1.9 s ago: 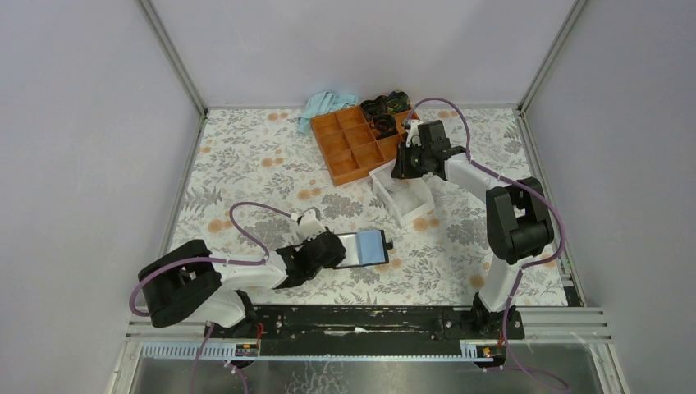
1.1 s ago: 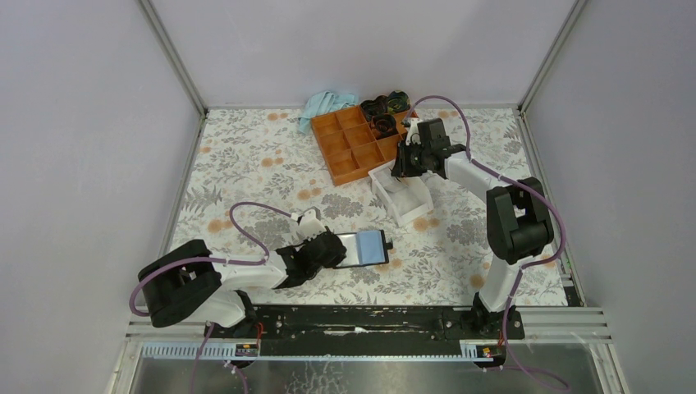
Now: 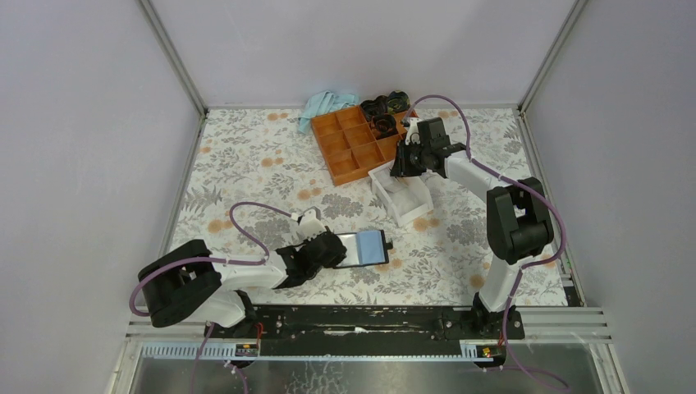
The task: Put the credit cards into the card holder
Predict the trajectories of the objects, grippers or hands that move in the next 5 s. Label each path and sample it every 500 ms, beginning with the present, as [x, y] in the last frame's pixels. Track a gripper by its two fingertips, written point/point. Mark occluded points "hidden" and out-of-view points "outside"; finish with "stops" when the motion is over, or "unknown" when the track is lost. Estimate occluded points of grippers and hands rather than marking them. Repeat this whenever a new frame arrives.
gold credit card with black stripe: [399, 177] [399, 176] [402, 175] [405, 172] [407, 167] [404, 164] [391, 204] [381, 240] [372, 252] [363, 256] [358, 257]
robot's left gripper: [345, 248]/[345, 248] [345, 248]/[345, 248] [345, 247]/[345, 247] [346, 248]/[346, 248] [342, 247]/[350, 244] [343, 248]/[350, 245] [332, 244]/[345, 240] [325, 240]/[340, 238] [337, 232]/[353, 234] [347, 231]/[360, 238] [355, 242]/[361, 248]
robot's right gripper: [391, 174]/[395, 173] [392, 171]/[395, 170] [400, 170]/[402, 170] [409, 165]/[409, 165] [415, 157]/[415, 157] [409, 159]/[409, 159] [398, 198]/[398, 198] [389, 231]/[389, 231] [378, 244]/[378, 244] [370, 245]/[370, 245] [366, 243]/[366, 243]

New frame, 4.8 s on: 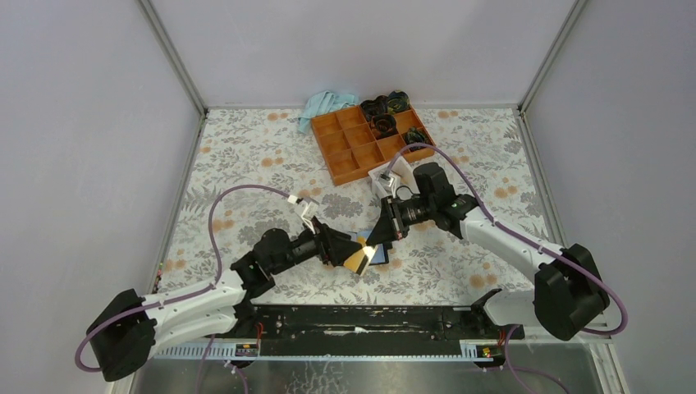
gold credit card with black stripe: [359, 257] [357, 256] [355, 251] [351, 243] [347, 240] stops
robot's left gripper: [352, 237]/[362, 245] [358, 247]/[360, 250] [358, 250]/[358, 250] [351, 237]/[351, 237] [345, 232]/[345, 232] [344, 233]/[344, 233] stops
robot's right gripper: [367, 243]/[367, 243] [364, 243]/[364, 243] [362, 242]/[364, 240] [365, 233]/[372, 230] [369, 243]/[370, 243] [358, 238]/[363, 238] [354, 241]/[359, 241] [351, 243]/[356, 244] [350, 244]/[354, 245] stops

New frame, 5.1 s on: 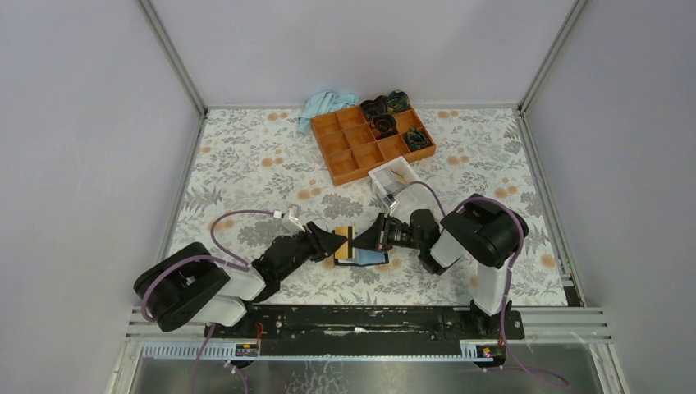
gold credit card with black stripe: [344, 242] [341, 237] [343, 234] [360, 232] [370, 234] [369, 239] stops
robot's left gripper: [341, 238]/[346, 235] [335, 234]/[342, 231] [327, 234]/[335, 231] [326, 231]/[336, 228] [346, 214]/[356, 212] [365, 230]/[374, 230] [356, 238]/[365, 238] [353, 243]/[360, 242] [365, 232]/[372, 231] [367, 241]/[371, 241] [355, 246]/[358, 246]
robot's right gripper: [350, 243]/[350, 243] [351, 243]/[351, 243] [345, 231]/[345, 231] [365, 214]/[365, 214] [377, 238]/[377, 238] [375, 241]/[375, 241] stops

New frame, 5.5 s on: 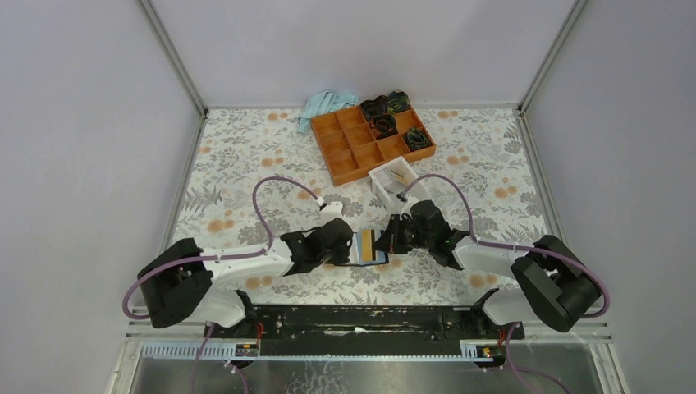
gold credit card with black stripe: [368, 245] [365, 246] [363, 247] [361, 248] [359, 249] [357, 249] stops
robot's left gripper: [346, 252]/[348, 252] [341, 255]/[344, 255] [340, 257]/[342, 257] [339, 258]/[341, 258] [341, 258]/[342, 258] [342, 257]/[343, 257] [342, 257]/[343, 257] [343, 256]/[344, 256] [344, 256]/[345, 256] [342, 256]/[343, 256] [331, 256]/[332, 256]
robot's right gripper: [373, 246]/[373, 246] [370, 247]/[370, 247] [368, 248]/[368, 248] [367, 249]/[367, 249] [366, 249]/[366, 249] [365, 250]/[365, 250] [362, 249]/[362, 249] stops

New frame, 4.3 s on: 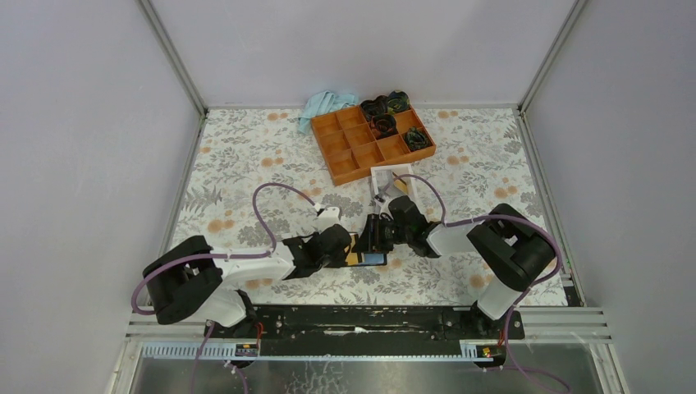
gold credit card with black stripe: [355, 249] [353, 249] [352, 249] [352, 249] [355, 249] [358, 248] [366, 246] [372, 245] stops
robot's left gripper: [344, 255]/[345, 255] [335, 256]/[337, 256] [329, 256]/[330, 255] [332, 254]/[332, 254] [333, 255]/[333, 255] [339, 256]/[339, 256] stops
robot's right gripper: [353, 250]/[359, 251] [357, 250]/[357, 250] [358, 250]/[358, 250] [359, 250]/[359, 250] [357, 250]/[357, 250] [363, 249]/[363, 249] [373, 247]/[373, 247] stops

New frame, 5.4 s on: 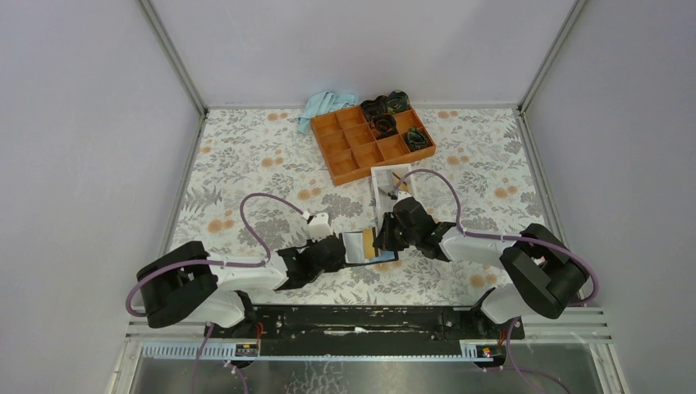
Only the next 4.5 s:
robot's left gripper: [343, 257]/[343, 257] [343, 257]/[343, 257] [336, 259]/[336, 259] [333, 253]/[333, 253] [343, 249]/[343, 249] [345, 253]/[345, 253] [349, 254]/[349, 254] [356, 252]/[356, 252] [346, 260]/[346, 260] [346, 260]/[346, 260]

